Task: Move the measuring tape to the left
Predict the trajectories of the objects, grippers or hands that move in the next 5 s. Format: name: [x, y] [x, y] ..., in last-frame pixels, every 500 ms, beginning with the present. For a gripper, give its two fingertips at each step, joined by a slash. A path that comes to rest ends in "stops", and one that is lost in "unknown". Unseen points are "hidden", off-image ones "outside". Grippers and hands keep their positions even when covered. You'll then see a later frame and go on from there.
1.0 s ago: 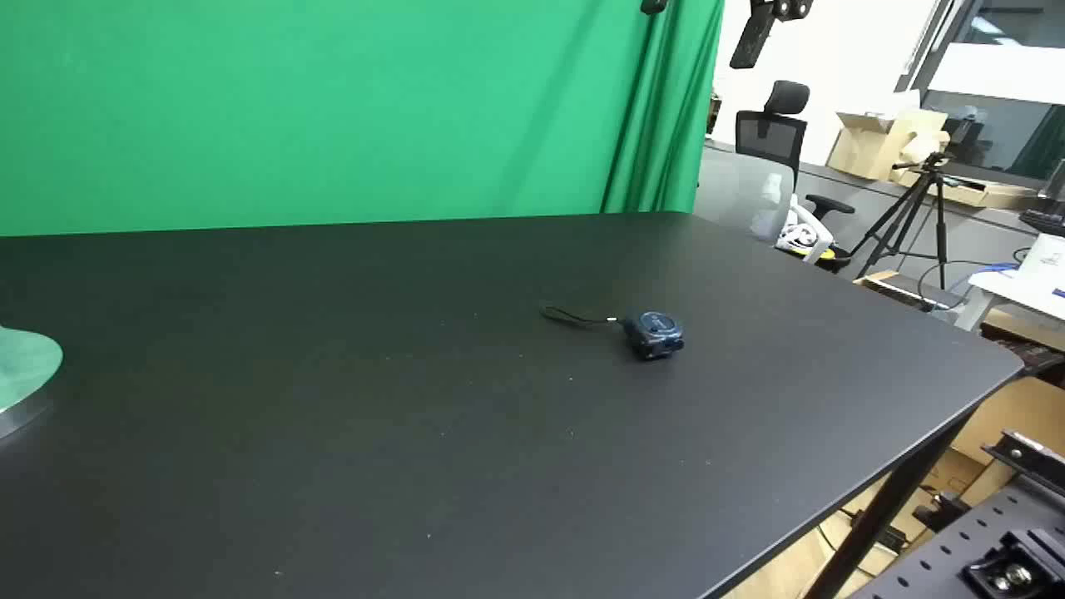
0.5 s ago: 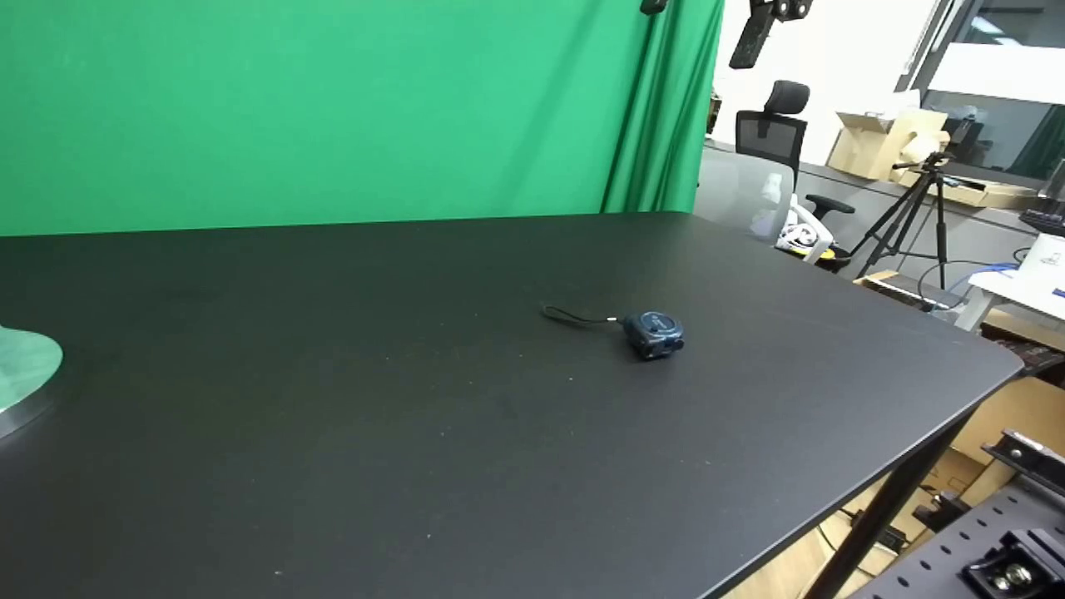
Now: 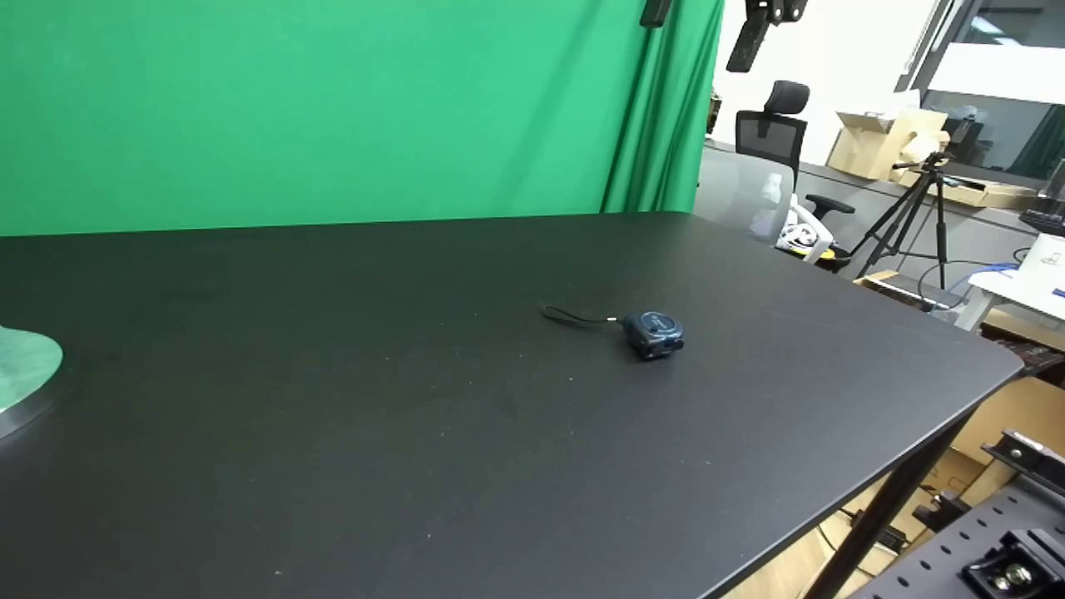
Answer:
blue measuring tape: [652, 334] [652, 334] [652, 334] [652, 334] [652, 334] [652, 334] [652, 334] [652, 334] [642, 329] [601, 312] [565, 303]
robot gripper: [651, 25]/[737, 70] [661, 120]/[736, 123] [686, 220]/[749, 205] [690, 251]/[750, 231] [682, 286]/[740, 263] [652, 313]/[714, 295] [628, 329]/[691, 316] [629, 336]/[678, 326] [619, 330]/[666, 320] [578, 316]/[623, 306] [541, 308]/[586, 298]

